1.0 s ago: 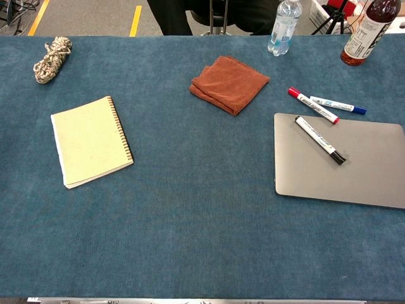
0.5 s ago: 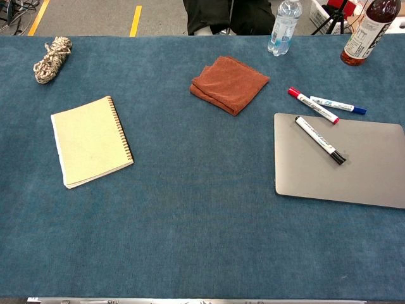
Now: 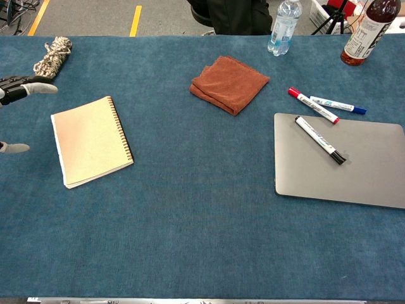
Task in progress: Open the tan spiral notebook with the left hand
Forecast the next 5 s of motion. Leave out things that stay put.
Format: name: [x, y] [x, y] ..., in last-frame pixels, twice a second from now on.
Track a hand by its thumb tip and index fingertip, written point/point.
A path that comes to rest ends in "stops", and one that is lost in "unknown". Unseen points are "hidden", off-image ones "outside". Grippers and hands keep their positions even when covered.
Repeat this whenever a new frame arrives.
tan spiral notebook: [91, 141] [91, 141] [91, 141] [92, 141] [99, 140] [113, 134] [125, 129] [132, 128] [125, 130] [74, 131] [79, 137]
left robot hand: [28, 148]/[57, 90] [50, 149]/[82, 105] [50, 154]/[80, 112] [57, 157]/[86, 116] [70, 158]/[97, 117] [90, 153]/[108, 119] [106, 136]/[120, 124] [113, 129]/[121, 126] [104, 127]/[110, 125] [44, 118]/[49, 117] [70, 114]/[74, 117]

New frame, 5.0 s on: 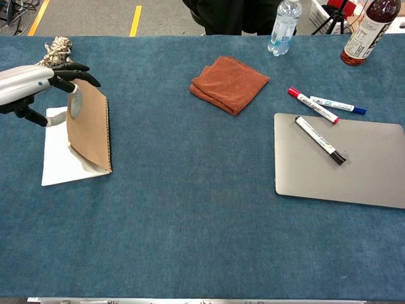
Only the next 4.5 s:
tan spiral notebook: [79, 137] [96, 145] [104, 158] [112, 166] [115, 168] stops
left robot hand: [70, 114]/[74, 117] [110, 125]/[116, 128] [139, 145]/[147, 147] [155, 160]/[177, 136] [139, 157]/[167, 117] [109, 160]/[134, 118] [111, 186]/[141, 145] [128, 207]/[163, 170] [116, 181]/[147, 138] [36, 120]/[48, 66]

